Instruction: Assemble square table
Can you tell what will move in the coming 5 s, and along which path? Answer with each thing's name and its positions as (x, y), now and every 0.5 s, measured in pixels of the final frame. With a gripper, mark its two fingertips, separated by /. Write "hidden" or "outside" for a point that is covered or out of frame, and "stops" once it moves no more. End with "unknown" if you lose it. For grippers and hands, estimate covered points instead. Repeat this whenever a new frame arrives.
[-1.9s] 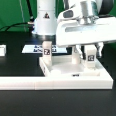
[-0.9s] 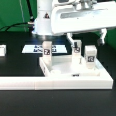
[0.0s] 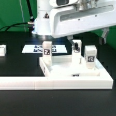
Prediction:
white table leg: (90, 58) (90, 58) (91, 58) (91, 58) (92, 59) (92, 59) (92, 59) (95, 60) (96, 60) (95, 60) (94, 60)
white square tabletop: (70, 67) (70, 67) (70, 67) (70, 67) (71, 67) (72, 67) (73, 67) (74, 68) stops
white table leg: (47, 53) (47, 53) (47, 53) (47, 53) (49, 52) (53, 51) (55, 51) (55, 52) stops
white table leg: (76, 51) (76, 51) (76, 51) (76, 51) (79, 51) (83, 51) (85, 51) (86, 52) stops
gripper: (78, 49)/(100, 44) (79, 53)/(100, 48) (80, 53)/(102, 50) (83, 53)/(102, 50) (87, 53)/(97, 51) (87, 52)/(97, 52) (87, 52)/(96, 53) (94, 52)/(100, 53) (94, 51)/(98, 54) (89, 51)/(103, 55) (88, 53)/(108, 54)

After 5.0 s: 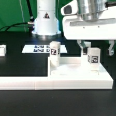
gripper: (88, 53)/(108, 54) (86, 55)/(109, 54) (82, 57)/(104, 54) (88, 56)/(98, 55) (87, 57)/(97, 57) (89, 56)/(97, 58) (92, 56)/(97, 59) (88, 54)/(100, 60) (86, 55)/(106, 58) (82, 56)/(105, 56) (83, 57)/(104, 54)

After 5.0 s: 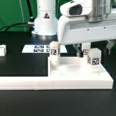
gripper: (83, 57)/(104, 54) (89, 56)/(98, 55) (89, 56)/(99, 56) (91, 55)/(99, 57) (95, 55)/(100, 57) (93, 53)/(103, 59) (88, 54)/(107, 57) (85, 55)/(108, 56) (85, 57)/(106, 55) (90, 56)/(100, 56) (90, 56)/(100, 56)

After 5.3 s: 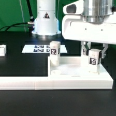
gripper: (91, 55)/(100, 57) (92, 55)/(98, 58) (92, 55)/(97, 58) (88, 54)/(105, 59) (85, 55)/(107, 57) (83, 57)/(105, 56) (87, 57)/(100, 56) (88, 57)/(98, 56) (89, 56)/(98, 58) (91, 56)/(97, 58) (92, 56)/(96, 59)

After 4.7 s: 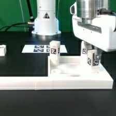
gripper: (91, 56)/(96, 59) (90, 54)/(101, 60) (85, 56)/(105, 59) (84, 57)/(106, 58) (84, 59)/(105, 57) (89, 58)/(99, 58) (89, 58)/(99, 58) (90, 57)/(98, 60) (90, 57)/(95, 60) (91, 56)/(97, 61) (87, 56)/(104, 61)

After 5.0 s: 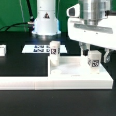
gripper: (87, 56)/(104, 61) (85, 57)/(106, 59) (84, 58)/(106, 58) (84, 59)/(101, 57) (88, 59)/(97, 58) (89, 58)/(99, 59) (91, 58)/(98, 60) (92, 57)/(97, 60) (87, 56)/(103, 61) (84, 58)/(105, 60) (82, 58)/(105, 58)

